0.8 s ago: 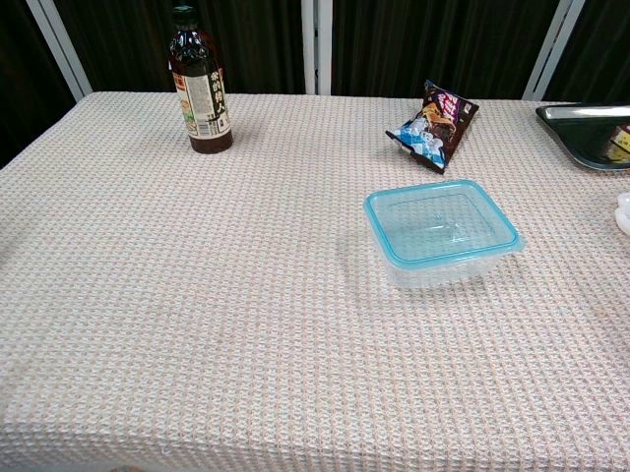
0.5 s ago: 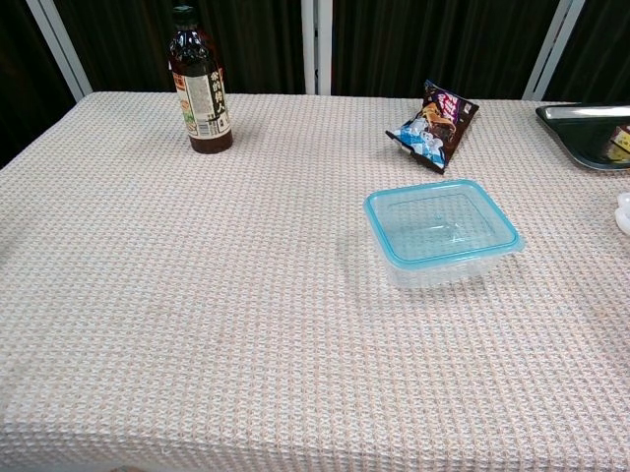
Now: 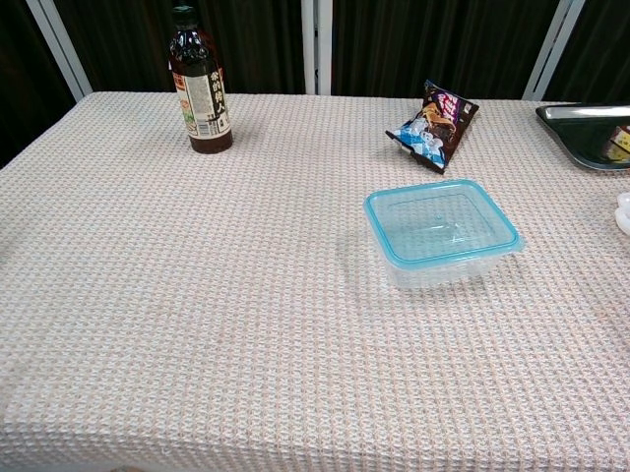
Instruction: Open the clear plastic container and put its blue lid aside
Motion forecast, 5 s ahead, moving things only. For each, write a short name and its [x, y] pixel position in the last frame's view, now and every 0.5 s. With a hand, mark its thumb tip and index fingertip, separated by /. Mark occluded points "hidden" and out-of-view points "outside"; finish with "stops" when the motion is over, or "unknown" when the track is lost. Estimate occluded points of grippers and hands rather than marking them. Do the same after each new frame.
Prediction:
clear plastic container: [440, 236] [440, 236] [421, 234] [355, 221] [300, 208] [300, 208] [300, 208] [303, 210] [318, 216] [334, 224] [334, 226]
blue plastic lid: [442, 222] [442, 222] [422, 220] [356, 208] [300, 195] [300, 195] [300, 195] [303, 195] [319, 202] [335, 210] [335, 211]
left robot hand: outside outside outside outside outside [197, 224]/[277, 130] [239, 229]/[316, 151] [246, 236]/[316, 164] [265, 245]/[328, 173] [282, 254]/[344, 180] [282, 256]/[344, 181]
right robot hand: outside outside [543, 226]/[492, 110] [416, 236]/[352, 132] [408, 200]/[357, 87] [524, 137]/[497, 0] outside [518, 192]/[462, 48] [436, 231]/[377, 98] [386, 254]/[330, 124] [384, 264]/[327, 132]

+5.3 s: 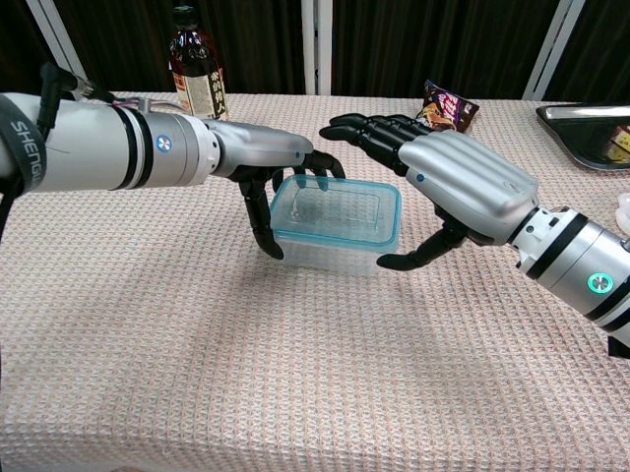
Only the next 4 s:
clear plastic container: [334, 226] [333, 226] [334, 229] [336, 233] [342, 239] [348, 244] stops
blue plastic lid: [335, 211] [334, 209] [332, 204] [334, 202] [344, 190] [382, 145] [460, 86] [497, 113] [514, 177]
left robot hand: [282, 258]/[345, 182] [281, 260]/[344, 183] [282, 263]/[343, 184] [284, 262]/[345, 179] [269, 247]/[331, 159] [219, 219]/[276, 129] [153, 188]/[203, 93] [46, 177]/[92, 72] outside
right robot hand: [377, 262]/[319, 133] [376, 253]/[320, 118] [369, 225]/[328, 145] [359, 210]/[339, 193] [355, 198]/[348, 193] [395, 138]/[390, 133] [481, 71]/[474, 57] [515, 96]/[507, 54] outside

